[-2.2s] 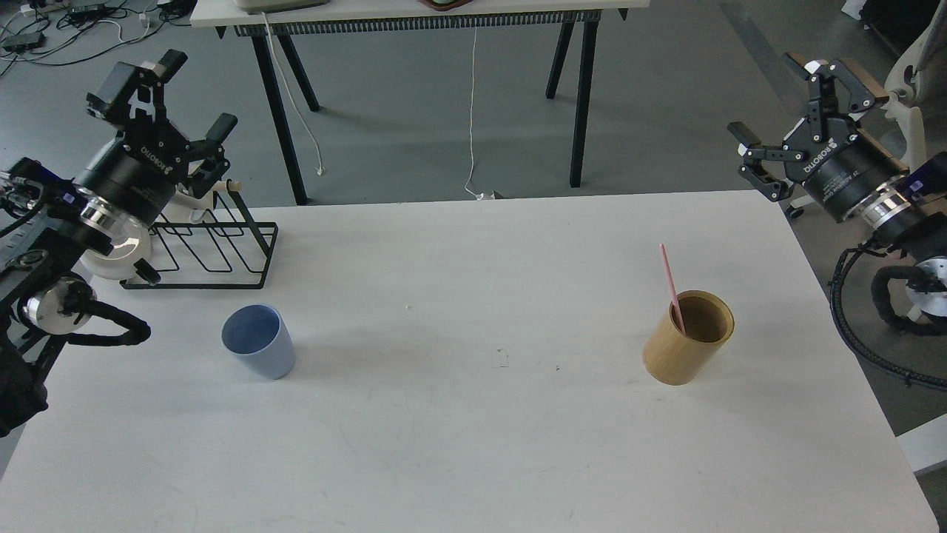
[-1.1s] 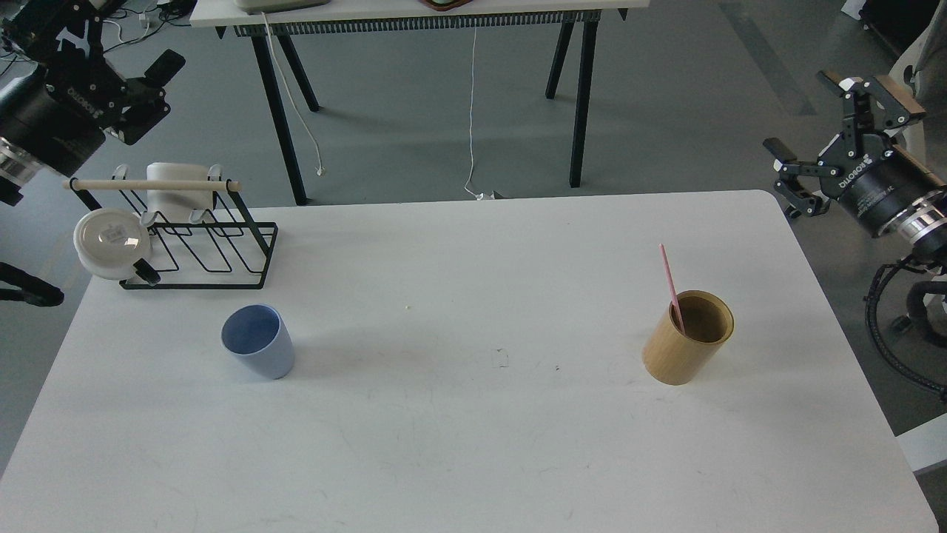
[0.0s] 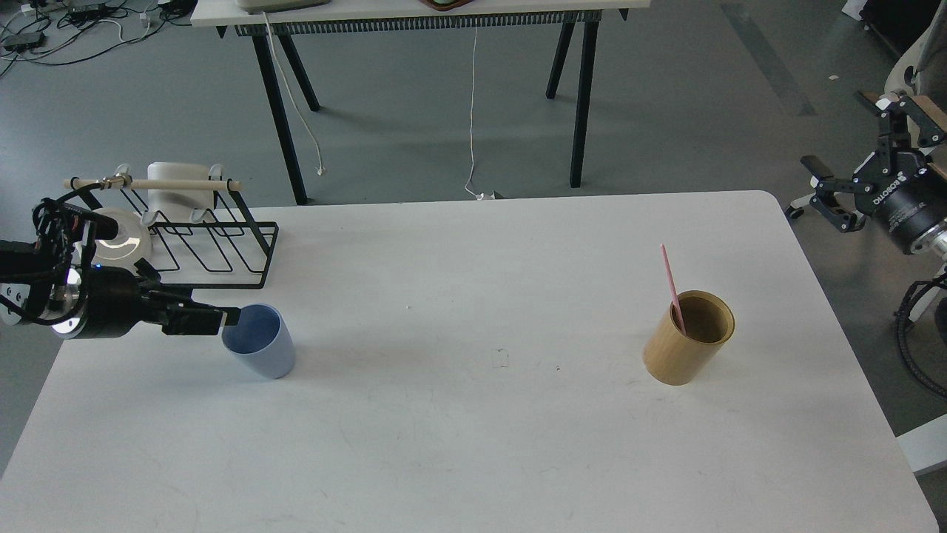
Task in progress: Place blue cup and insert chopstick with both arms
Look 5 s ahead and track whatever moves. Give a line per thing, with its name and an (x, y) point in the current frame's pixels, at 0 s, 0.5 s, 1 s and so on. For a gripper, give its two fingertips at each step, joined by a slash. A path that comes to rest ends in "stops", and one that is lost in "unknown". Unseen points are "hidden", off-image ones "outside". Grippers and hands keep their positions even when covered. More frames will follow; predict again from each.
blue cup: (259, 342) (259, 342) (259, 342) (259, 342) (264, 337) (314, 306) (412, 284) (473, 326) (489, 350) (478, 352) (473, 353)
robot's left gripper: (235, 314)/(189, 296) (242, 329)/(199, 316) (250, 328)/(218, 317) (244, 321)/(225, 314) (237, 315)/(235, 314) (263, 288)/(261, 287) (431, 252)/(430, 251) (464, 293)/(463, 291) (479, 319)/(477, 316) (469, 324)/(467, 320) (467, 325)/(461, 315)
robot's right gripper: (860, 95)/(810, 155) (863, 103)/(813, 162) (865, 108)/(815, 166) (868, 113)/(818, 172) (868, 120)/(819, 178) (922, 106)/(865, 164) outside outside outside outside outside

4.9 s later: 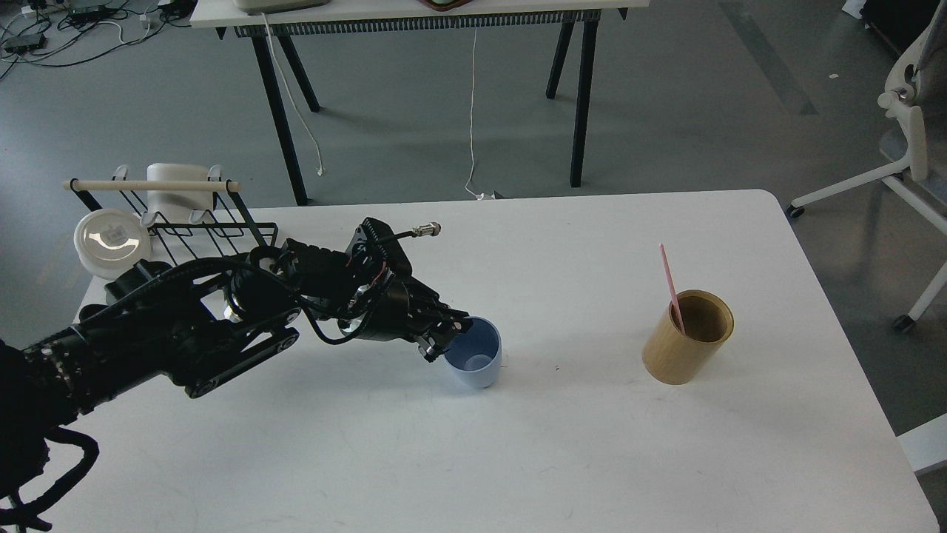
robot's left gripper: (467, 324)/(463, 317) (489, 313)/(456, 281) (460, 167)/(440, 195) (247, 10)/(284, 72) (239, 35)/(276, 94) (237, 46)/(274, 104) (237, 57)/(272, 113) (237, 65)/(272, 120) stops
robot's right gripper: outside outside (892, 62)/(868, 125) (715, 246)/(748, 245) (677, 244)/(710, 237) (645, 253)/(665, 250) (662, 247)/(682, 242) (654, 251)/(669, 244) (656, 251)/(666, 246) stops

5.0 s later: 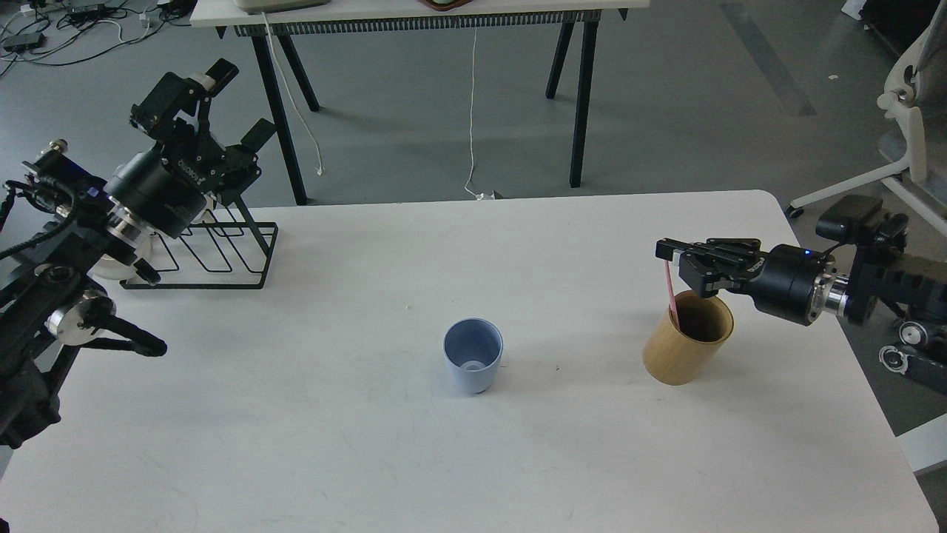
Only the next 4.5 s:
pink chopstick: (675, 306) (678, 292) (707, 253) (666, 189) (519, 194) (458, 238) (454, 276) (441, 302) (446, 323) (444, 324)
robot's left gripper: (237, 72)/(271, 127) (240, 74)/(274, 128) (240, 74)/(274, 129) (231, 83)/(264, 136) (213, 101)/(244, 154) stops
robot's right gripper: (658, 249)/(660, 248) (668, 226)/(670, 224) (702, 175)/(704, 174) (690, 90)/(690, 90) (497, 106)/(497, 106) (425, 168)/(425, 168) (426, 208)/(426, 208) (416, 229)/(430, 210) (416, 177)/(450, 150) (616, 25)/(631, 57)

